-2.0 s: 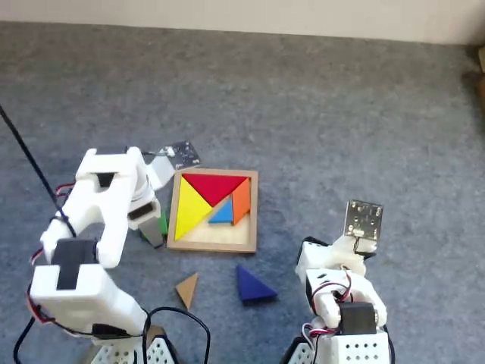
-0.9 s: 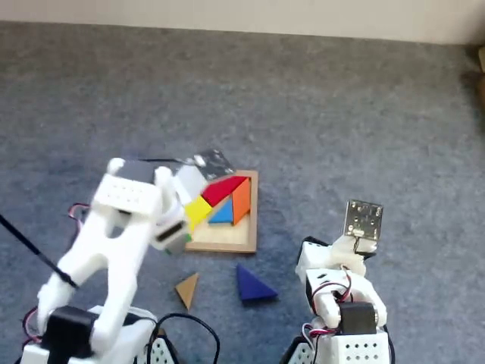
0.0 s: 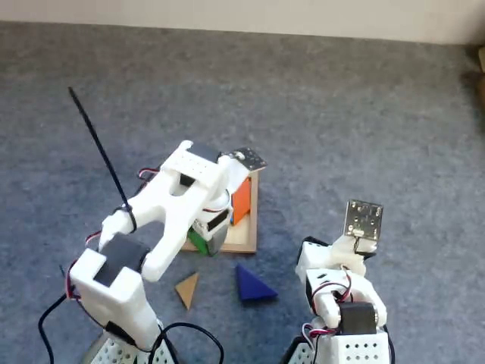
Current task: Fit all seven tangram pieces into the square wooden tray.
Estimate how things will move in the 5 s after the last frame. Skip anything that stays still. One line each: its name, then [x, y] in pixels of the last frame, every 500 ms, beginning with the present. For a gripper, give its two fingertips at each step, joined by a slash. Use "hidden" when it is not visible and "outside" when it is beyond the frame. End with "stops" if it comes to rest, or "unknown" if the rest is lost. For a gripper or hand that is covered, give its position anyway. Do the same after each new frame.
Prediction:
green square tangram piece: [202, 240] [202, 239] [198, 229] [194, 220] [196, 212] [202, 205] [205, 206] [201, 199] [197, 194] stops
left gripper: [212, 253]/[197, 230] [213, 252]/[198, 228] [209, 242]/[193, 220] [206, 232]/[188, 211] [208, 222]/[189, 203] [214, 213]/[193, 196] [219, 216]/[196, 196] [214, 205]/[192, 187] [206, 192]/[186, 175] [218, 201]/[198, 182] [221, 211]/[201, 191]

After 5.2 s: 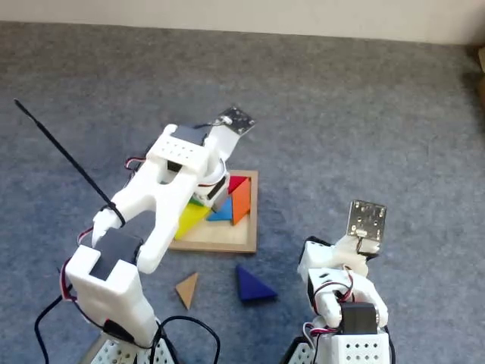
light blue small triangle: [224, 212] [224, 212] [224, 212] [224, 213] [223, 215] [222, 224] hidden [223, 234] stops
left gripper: [217, 212]/[198, 192] [223, 210]/[203, 191] [228, 209]/[209, 191] [229, 211]/[211, 193] [227, 216]/[212, 198] [224, 225]/[214, 207] [221, 241]/[213, 222] [212, 243]/[203, 226] [204, 241]/[195, 226] stops

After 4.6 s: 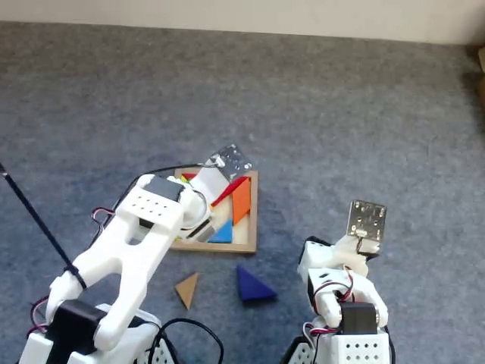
green square tangram piece: [198, 192] [198, 192] [198, 192] [198, 192] hidden hidden hidden hidden [199, 203] [199, 203] hidden
light blue small triangle: [224, 234] [225, 231] [224, 222] [221, 211] [221, 210] [221, 210] hidden [221, 210] [221, 210] [221, 210] [223, 216]
left gripper: [201, 242]/[192, 228] [205, 243]/[195, 229] [207, 238]/[198, 225] [200, 226]/[189, 214] [216, 208]/[204, 197] [213, 214]/[202, 203] [221, 234]/[209, 221] [204, 221]/[193, 210] [214, 213]/[201, 202] [219, 210]/[207, 199] [221, 219]/[210, 207]

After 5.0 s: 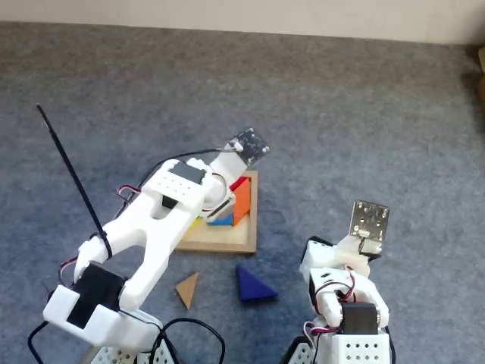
light blue small triangle: [224, 217] [218, 226] [218, 226] hidden [214, 229] [214, 230] [214, 230] [213, 227] hidden hidden hidden
left gripper: [221, 219]/[210, 208] [215, 224]/[205, 213] [217, 229]/[206, 218] [221, 234]/[207, 221] [228, 239]/[211, 223] [230, 241]/[213, 224] [228, 242]/[213, 224] [223, 241]/[214, 220] [210, 243]/[211, 220] [207, 245]/[212, 222] [208, 241]/[208, 218]

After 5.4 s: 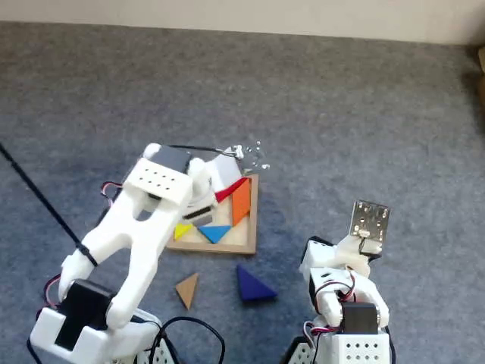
light blue small triangle: [214, 232] [214, 232] [214, 232] [217, 233] [225, 237] [228, 237] hidden hidden hidden hidden hidden
left gripper: [201, 227]/[193, 208] [197, 241]/[189, 226] [199, 243]/[192, 231] [204, 239]/[196, 228] [217, 237]/[209, 227] [220, 239]/[212, 230] [224, 243]/[216, 235] [224, 241]/[216, 233] [221, 235]/[214, 226] stops

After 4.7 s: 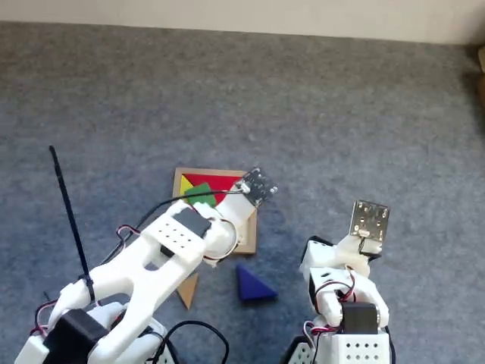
green square tangram piece: [201, 196] [201, 196] hidden hidden hidden hidden [199, 197] [203, 205] [209, 223] stops
left gripper: [220, 240]/[212, 232] [224, 236]/[217, 227] [220, 224]/[212, 216] [214, 218]/[206, 209] [208, 215]/[200, 207] [207, 217]/[199, 209] [200, 202]/[192, 194] [204, 210]/[196, 202] [211, 229]/[203, 221] [205, 229]/[197, 222] [192, 221]/[184, 214]

